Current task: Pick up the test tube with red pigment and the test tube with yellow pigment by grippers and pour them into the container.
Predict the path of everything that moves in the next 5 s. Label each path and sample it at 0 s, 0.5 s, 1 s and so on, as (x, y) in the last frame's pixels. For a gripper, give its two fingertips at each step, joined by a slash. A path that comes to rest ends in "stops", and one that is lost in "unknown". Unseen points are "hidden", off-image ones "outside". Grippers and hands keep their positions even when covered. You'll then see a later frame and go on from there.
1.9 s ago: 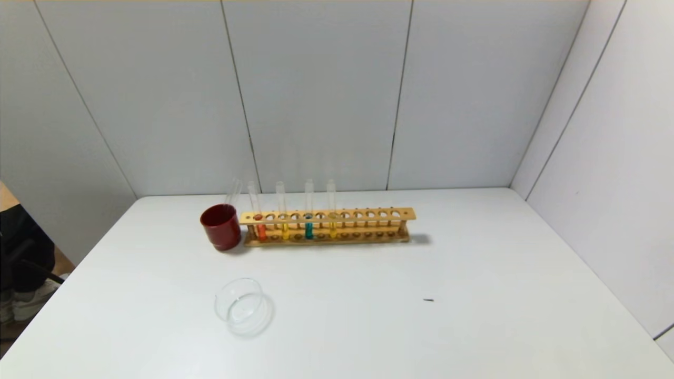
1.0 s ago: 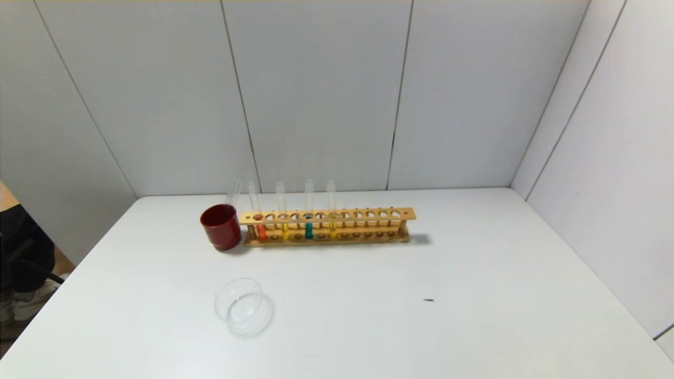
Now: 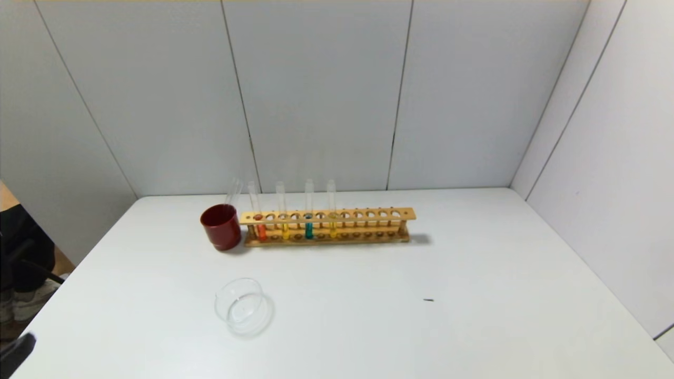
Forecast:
test tube with red pigment: (257, 212) (257, 212) (257, 212) (257, 212) (257, 212) (257, 212) (257, 212) (257, 212) (256, 211) (255, 208) (249, 189)
robot's left gripper: outside/(24, 346) (132, 166)/(184, 173) (203, 181)/(245, 186) (232, 193)/(270, 198) (237, 199)/(274, 203) (240, 199)/(276, 202) (239, 194)/(275, 194) (241, 194)/(273, 194) (254, 193)/(261, 193) (253, 192)/(260, 192) (248, 171)/(255, 172)

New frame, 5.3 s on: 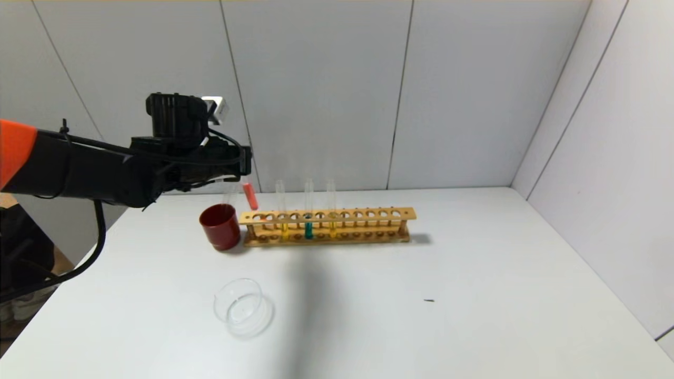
test tube with red pigment: (244, 176) (208, 195) (172, 214) (159, 211) (190, 207) (198, 220) (198, 231) (200, 233) stops
robot's left gripper: (243, 157)/(250, 158) (226, 146)/(234, 148) (183, 188)/(192, 192) (169, 195)/(178, 201) (200, 196)/(207, 202) (210, 212)/(216, 219) (214, 222)/(220, 231) (217, 227)/(221, 236) (217, 229)/(220, 238) (218, 234)/(221, 242) (221, 234)/(224, 242)

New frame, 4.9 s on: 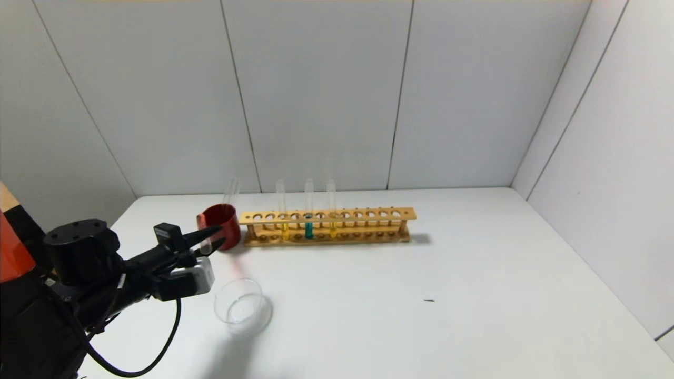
robot's left gripper: (220, 233)/(223, 241) (224, 237)/(226, 245) (227, 240)/(228, 248) (228, 245)/(229, 253) (226, 242)/(226, 250) (226, 242)/(226, 249) (227, 243)/(226, 250) (227, 242)/(226, 249) (228, 243)/(227, 249) stops

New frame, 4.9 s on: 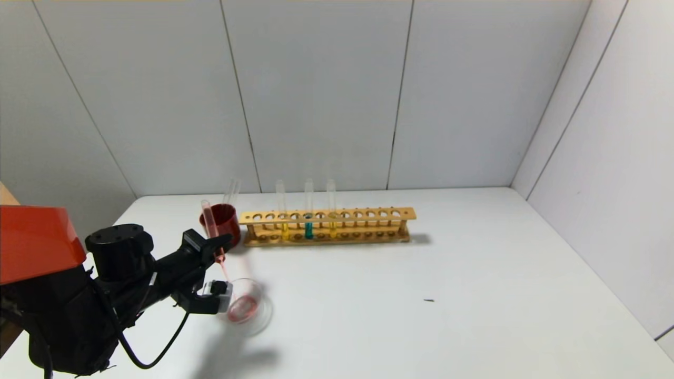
test tube with red pigment: (213, 231) (216, 232) (216, 231) (219, 231) (218, 231) (222, 228) (223, 224) (222, 210) (220, 203) (212, 196) (165, 186)
robot's left gripper: (232, 242)/(231, 248) (235, 243)/(234, 249) (236, 243)/(234, 249) (238, 243)/(236, 249) (237, 245)/(235, 250) (242, 244)/(240, 249) (241, 241)/(239, 245) (240, 232)/(237, 235) (240, 224)/(236, 227) (237, 220)/(233, 223) (191, 184)/(193, 191)

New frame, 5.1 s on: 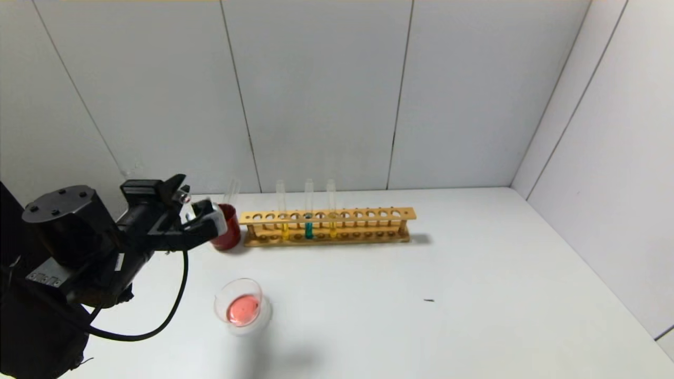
test tube with red pigment: (158, 184) (161, 128) (186, 158) (201, 179) (210, 192) (218, 200) (225, 208) (230, 213) (231, 213) (231, 213) hidden
robot's left gripper: (184, 181)/(187, 189) (170, 107)/(181, 112) (186, 136)/(195, 138) (202, 158)/(210, 160) (210, 172)/(218, 174) (214, 180)/(222, 181) (205, 179)/(233, 182) (187, 156)/(232, 161) (216, 157)/(263, 161) (247, 182)/(291, 187) (261, 191)/(302, 196)

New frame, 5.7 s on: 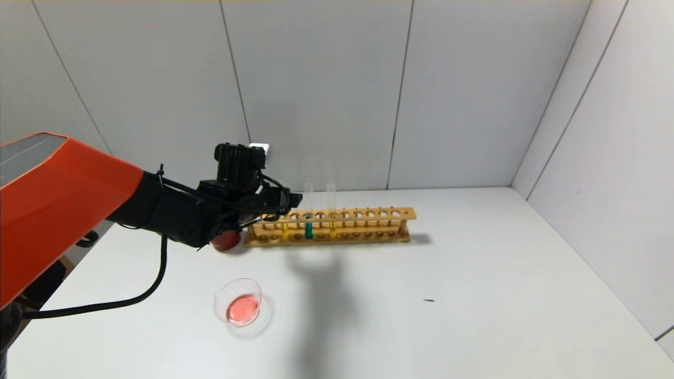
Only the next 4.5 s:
test tube with yellow pigment: (283, 211) (283, 211) (282, 208) (279, 196) (260, 164) (227, 155) (200, 169) (200, 189) (202, 200) (194, 225)
robot's left gripper: (261, 193)/(300, 196) (275, 195)/(293, 197) (282, 200)/(288, 200) (280, 186)/(286, 187) (261, 134)/(268, 135) (223, 144)/(231, 147) (197, 163)/(204, 168) (203, 185)/(209, 192) (207, 201)/(212, 209) (195, 221)/(200, 229)

